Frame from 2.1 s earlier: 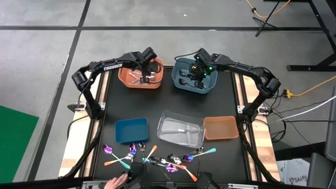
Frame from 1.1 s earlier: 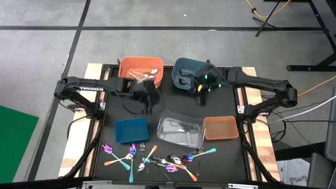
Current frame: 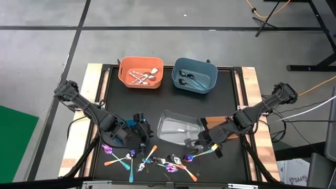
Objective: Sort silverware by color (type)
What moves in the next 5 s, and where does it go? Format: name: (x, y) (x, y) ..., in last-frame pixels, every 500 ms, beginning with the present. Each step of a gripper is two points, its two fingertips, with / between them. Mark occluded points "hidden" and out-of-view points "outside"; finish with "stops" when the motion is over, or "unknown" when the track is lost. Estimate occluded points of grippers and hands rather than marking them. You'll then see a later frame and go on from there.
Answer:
left gripper: (143, 152)/(139, 153) (143, 157)/(138, 159) stops
right gripper: (201, 149)/(204, 153) (199, 151)/(202, 156) (200, 154)/(203, 160) (209, 158)/(210, 166) (212, 154)/(213, 164) (205, 151)/(207, 161) (200, 150)/(202, 159) (198, 150)/(200, 159) (196, 151)/(198, 157) (194, 152)/(195, 156) (192, 153)/(193, 157)

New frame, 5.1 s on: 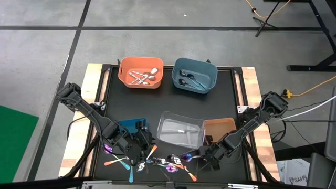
clear plastic container: (181, 131) (181, 131) (180, 131) (179, 131) (178, 129) (176, 126) stops

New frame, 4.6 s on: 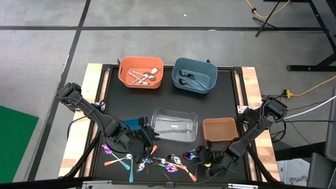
iridescent spoon with green handle: (201, 156) (201, 156) (201, 155) (201, 155) (200, 155) (200, 155) (201, 156) (202, 157) (201, 160) (198, 159) (190, 145)
right gripper: (195, 152)/(196, 161) (195, 151)/(196, 160) (194, 150)/(195, 159) (193, 151)/(195, 158) (193, 152)/(194, 156) (193, 153)/(194, 156) (195, 154)/(196, 157) (195, 155)/(196, 158) (196, 158)/(197, 161) (193, 157)/(194, 160) (184, 143)/(185, 147)

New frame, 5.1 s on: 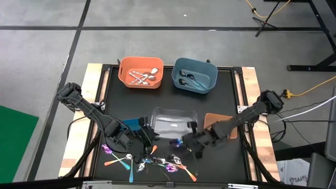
iridescent spoon with green handle: (188, 142) (182, 135) (176, 128) (171, 121) (171, 123) (172, 125) stops
left gripper: (150, 157)/(142, 160) (150, 157)/(142, 160) (150, 157)/(142, 160) (149, 158)/(141, 161) (146, 162)/(139, 165) (141, 167)/(133, 170) (134, 172)/(127, 176) (131, 173)/(123, 176) (132, 172)/(125, 176) (141, 168)/(134, 173) (150, 165)/(143, 171)
right gripper: (183, 141)/(184, 144) (177, 134)/(178, 138) (171, 127)/(172, 130) (166, 120)/(167, 123) (166, 122)/(167, 125) (167, 124)/(168, 127) (168, 125)/(169, 128) (167, 123)/(170, 130) (167, 122)/(170, 130) (173, 117)/(175, 124) (187, 125)/(190, 132)

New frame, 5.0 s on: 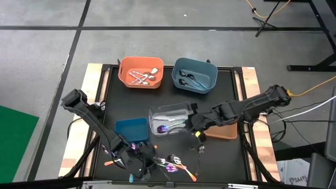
left gripper: (150, 165)/(143, 171) (153, 163)/(145, 169) (153, 162)/(145, 167) (152, 161)/(144, 164) (151, 161)/(142, 162) (150, 162)/(141, 160) (150, 162)/(141, 159) (149, 162)/(141, 159) (146, 160)/(141, 158) stops
right gripper: (187, 125)/(190, 132) (190, 132)/(194, 138) stops

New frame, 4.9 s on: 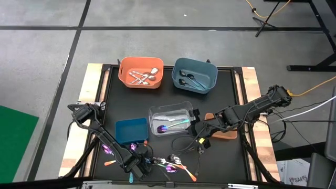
silver spoon with orange handle: (143, 156) (143, 156) (142, 155) (143, 155) (144, 155) (145, 155) (146, 153) (134, 134) (128, 123) (128, 126) (129, 127)
left gripper: (144, 159)/(141, 158) (144, 159)/(141, 158) (143, 158)/(141, 157) (144, 158)/(141, 158) (145, 158)/(142, 158) (145, 159)/(143, 158) (146, 156)/(144, 156) (134, 137)/(131, 136) (128, 127)/(125, 125) (128, 128)/(125, 127) (128, 130)/(125, 128)

